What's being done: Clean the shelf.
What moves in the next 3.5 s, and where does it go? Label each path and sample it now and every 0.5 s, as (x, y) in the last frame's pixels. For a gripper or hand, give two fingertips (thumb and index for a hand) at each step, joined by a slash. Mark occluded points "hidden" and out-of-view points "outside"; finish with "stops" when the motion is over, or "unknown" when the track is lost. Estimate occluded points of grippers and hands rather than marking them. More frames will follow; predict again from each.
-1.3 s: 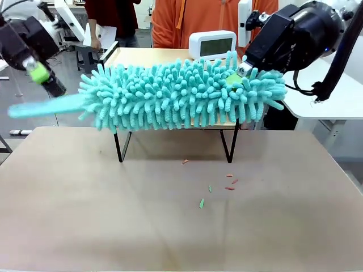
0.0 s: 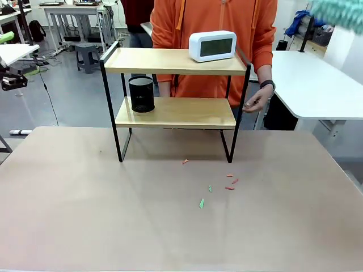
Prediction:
turquoise microfiber duster: (343, 11) (335, 65) (332, 90) (332, 86) (331, 83) (318, 68) (243, 27) (219, 27)
human hand: (245, 105)/(243, 110) (254, 101)/(258, 106) (278, 95)/(285, 100) (298, 79)/(292, 87) (297, 75)/(289, 83) (276, 73)/(271, 80) (237, 78)/(234, 82) (218, 76)/(217, 83)
robot's left gripper: (13, 35)/(39, 67) (9, 35)/(36, 67) (9, 35)/(36, 67) (9, 35)/(36, 67) (9, 35)/(36, 67) (9, 35)/(36, 67) (61, 54)/(83, 87) (78, 65)/(96, 98)
robot's right gripper: outside outside outside outside outside outside (303, 89)/(312, 44) (258, 92)/(267, 47)

